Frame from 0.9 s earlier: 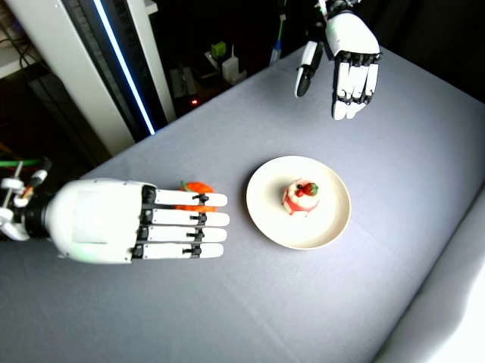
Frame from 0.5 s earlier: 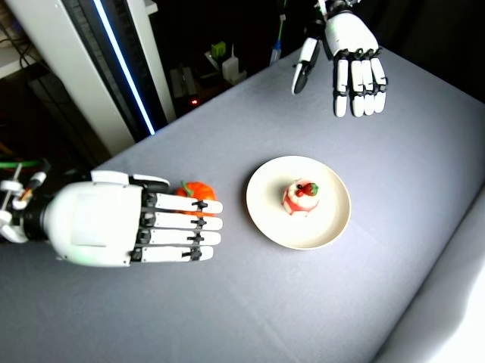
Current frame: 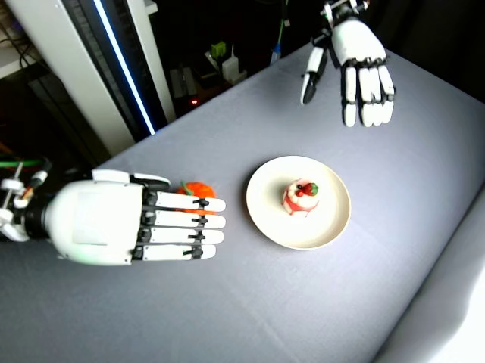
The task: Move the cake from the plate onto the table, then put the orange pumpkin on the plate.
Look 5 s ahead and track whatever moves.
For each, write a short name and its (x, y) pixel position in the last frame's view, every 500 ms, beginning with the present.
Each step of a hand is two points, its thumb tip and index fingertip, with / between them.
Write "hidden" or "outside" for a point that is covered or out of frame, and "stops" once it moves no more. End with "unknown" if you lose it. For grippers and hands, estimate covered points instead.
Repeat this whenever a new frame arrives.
small red and white strawberry cake: (301, 197) (299, 198) (296, 199) (293, 202) (293, 202) (293, 202) (291, 196) (300, 191) (307, 184) (310, 179) (310, 179)
left robot hand: (169, 185)/(224, 205) (169, 180)/(224, 199) (168, 175)/(224, 192) (171, 175)/(226, 188) (172, 173)/(226, 186) (173, 174)/(226, 187) (172, 176)/(225, 189) (172, 173)/(224, 189) (168, 176)/(224, 187) (168, 179)/(224, 189) (169, 187)/(219, 205)
right robot hand: (305, 103)/(349, 126) (297, 130)/(334, 161) (290, 157)/(319, 197) (281, 163)/(323, 209) (266, 167)/(305, 219) (275, 176)/(295, 221) (277, 182)/(285, 211) (291, 179)/(294, 196) (294, 165)/(308, 192) (293, 154)/(315, 191) (294, 156)/(313, 194)

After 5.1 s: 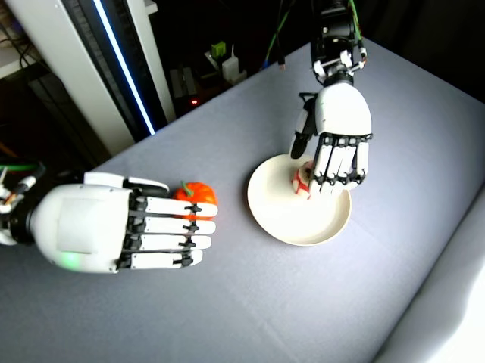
small red and white strawberry cake: (310, 179) (308, 176) (306, 177) (326, 140) (331, 128) stops
left robot hand: (167, 191)/(217, 210) (169, 192)/(217, 208) (167, 193)/(215, 208) (166, 192)/(212, 209) (165, 190)/(210, 207) (163, 181)/(213, 198) (167, 180)/(218, 190) (179, 192)/(227, 190) (184, 194)/(218, 192) (216, 184)/(249, 183) (259, 184)/(286, 177)
right robot hand: (295, 157)/(314, 195) (299, 165)/(308, 191) (296, 168)/(305, 194) (314, 132)/(327, 154) (318, 121)/(336, 142) (309, 109)/(347, 130) (300, 92)/(349, 109) (299, 87)/(349, 102) (295, 87)/(344, 103) (296, 87)/(344, 105) (300, 88)/(351, 99)

